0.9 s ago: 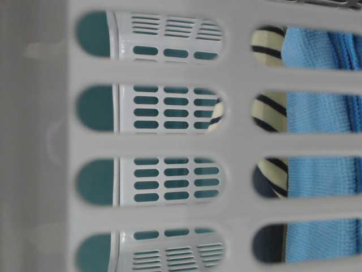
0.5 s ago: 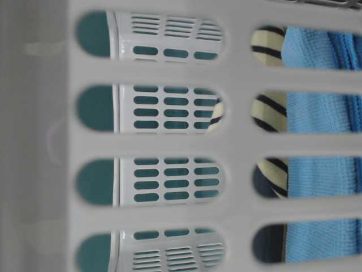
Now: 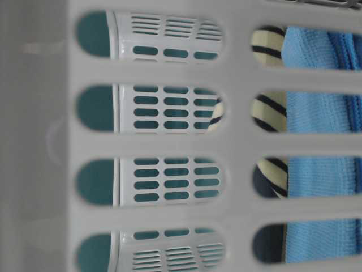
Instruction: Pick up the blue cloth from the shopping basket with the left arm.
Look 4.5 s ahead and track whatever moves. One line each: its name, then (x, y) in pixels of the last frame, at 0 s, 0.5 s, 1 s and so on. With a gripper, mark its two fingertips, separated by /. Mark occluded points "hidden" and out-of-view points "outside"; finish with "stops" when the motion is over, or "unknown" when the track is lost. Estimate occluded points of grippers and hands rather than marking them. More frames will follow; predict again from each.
blue cloth: (331, 147) (331, 147) (331, 147) (333, 147) (313, 147) hidden hidden hidden hidden hidden
black robot gripper: outside outside (261, 140)/(259, 161) (343, 129)/(341, 151) (306, 133)/(304, 148) outside outside outside outside outside

